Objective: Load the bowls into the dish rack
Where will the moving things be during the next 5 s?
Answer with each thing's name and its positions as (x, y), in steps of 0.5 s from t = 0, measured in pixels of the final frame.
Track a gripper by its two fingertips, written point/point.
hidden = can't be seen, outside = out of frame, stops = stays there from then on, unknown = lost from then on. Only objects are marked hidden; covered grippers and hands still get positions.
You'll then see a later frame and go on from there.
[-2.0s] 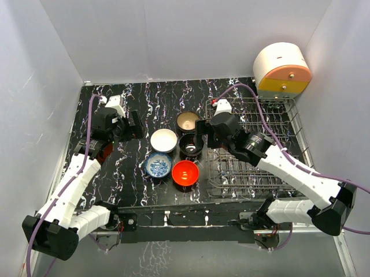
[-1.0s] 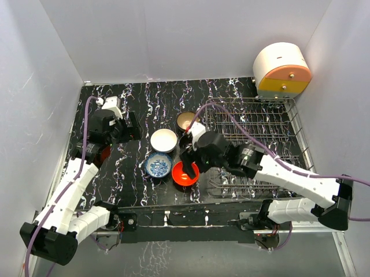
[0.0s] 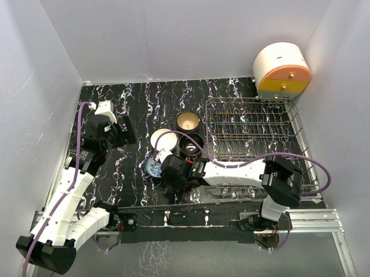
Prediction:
red bowl: (186, 173) (186, 170) (182, 170) (210, 115) (215, 116) (219, 118) (223, 120) (223, 123) (226, 128) (228, 131) (228, 131)
robot's right gripper: (175, 184)/(180, 177) (178, 180)/(178, 179) (170, 179)/(171, 178) (203, 113)/(204, 113) (224, 108)/(224, 108) (226, 111)/(226, 111) (225, 112)/(225, 113) (225, 114)/(225, 114) (233, 116)/(233, 120) (238, 117)/(241, 122) (224, 109)/(236, 114)

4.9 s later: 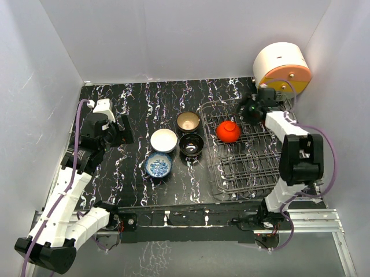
beige bowl with black interior: (191, 145) (191, 145) (191, 145) (191, 145) (190, 145) (209, 131) (238, 117) (245, 119) (247, 120) (250, 121) (254, 123)
robot's left gripper: (111, 134)/(132, 131) (108, 134)/(130, 130) (105, 136)/(127, 132) stops
robot's right gripper: (231, 113)/(242, 119) (191, 123)/(204, 119) (178, 151)/(188, 144) (182, 155)/(188, 151) (184, 152)/(185, 151) (191, 127)/(192, 127) (240, 111)/(240, 112) (248, 112)/(248, 112) (250, 111)/(250, 112) (252, 116)/(252, 117) (257, 121)/(256, 123)

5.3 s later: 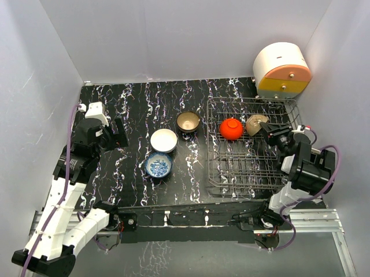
beige bowl with black interior: (256, 125) (257, 121) (256, 118) (256, 117) (256, 117) (256, 119) (252, 118) (253, 120) (254, 121) (255, 121) (259, 123)
robot's right gripper: (262, 123)/(262, 126) (266, 129)/(266, 134) (265, 106)/(271, 110) (246, 108)/(253, 111) (240, 113)/(247, 115) (248, 116)/(249, 116) (245, 109)/(246, 110) (255, 113)/(256, 114) (254, 112)/(254, 112) (256, 113)/(255, 114) (260, 120)/(259, 121)

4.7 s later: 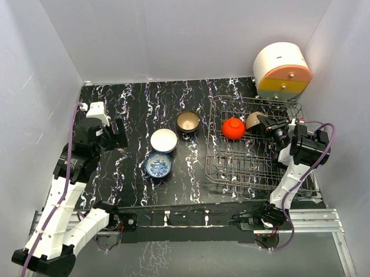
beige bowl with black interior: (257, 121) (261, 123) (266, 129) (271, 129) (275, 131) (278, 136) (280, 140) stops
robot's right gripper: (258, 116)/(258, 118) (261, 122)/(261, 123) (266, 129)/(265, 131) (272, 129)/(272, 134) (268, 131)/(269, 140) (270, 135)/(272, 145) (270, 136)/(273, 147) (263, 126)/(271, 134) (230, 118)/(242, 120) (184, 112)/(195, 108) (171, 122)/(181, 119)

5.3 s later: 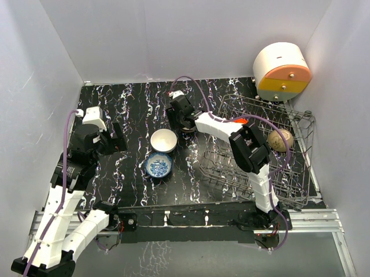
dark patterned bowl with tan interior: (188, 122) (188, 122) (189, 122) (195, 118) (216, 123) (223, 150) (225, 155) (225, 156) stops
robot's right gripper: (173, 125)/(182, 122) (178, 123)/(184, 121) (182, 122)/(183, 122) (183, 117)/(184, 116) (215, 116)/(215, 117) (222, 147)/(222, 147) (228, 144)/(228, 144) (227, 148)/(227, 149) (227, 146)/(226, 147) (226, 145)/(225, 146) (228, 147)/(228, 151)

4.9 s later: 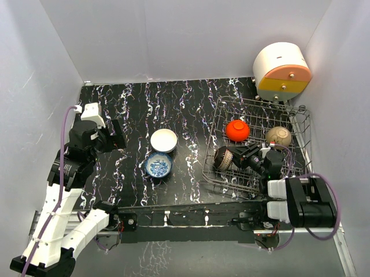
red bowl: (238, 130) (237, 131) (236, 131) (234, 133) stops
beige bowl with black interior: (279, 137) (278, 137) (277, 136) (274, 133) (271, 132) stops
dark patterned bowl with tan interior: (224, 158) (228, 159) (232, 162) (235, 169) (238, 175) stops
blue and white patterned bowl: (158, 165) (158, 165) (158, 165) (158, 165) (158, 165) (158, 165) (158, 165) hidden hidden hidden (187, 145)
robot's left gripper: (102, 136)/(124, 133) (102, 136)/(124, 133) (102, 137)/(124, 134) (102, 135)/(125, 132) (104, 136)/(127, 133) (106, 135)/(128, 133) (96, 138)/(119, 134) (73, 140)/(97, 131) (69, 142)/(94, 133) (69, 142)/(94, 133) (76, 136)/(100, 128)
robot's right gripper: (228, 147)/(227, 150) (234, 148)/(234, 152) (237, 148)/(240, 154) (240, 156)/(247, 164) (241, 153)/(250, 160) (218, 134)/(229, 136) (160, 159)/(170, 153) (144, 179)/(153, 171) (152, 173)/(153, 172) (154, 178)/(155, 177) (215, 138)/(215, 138)

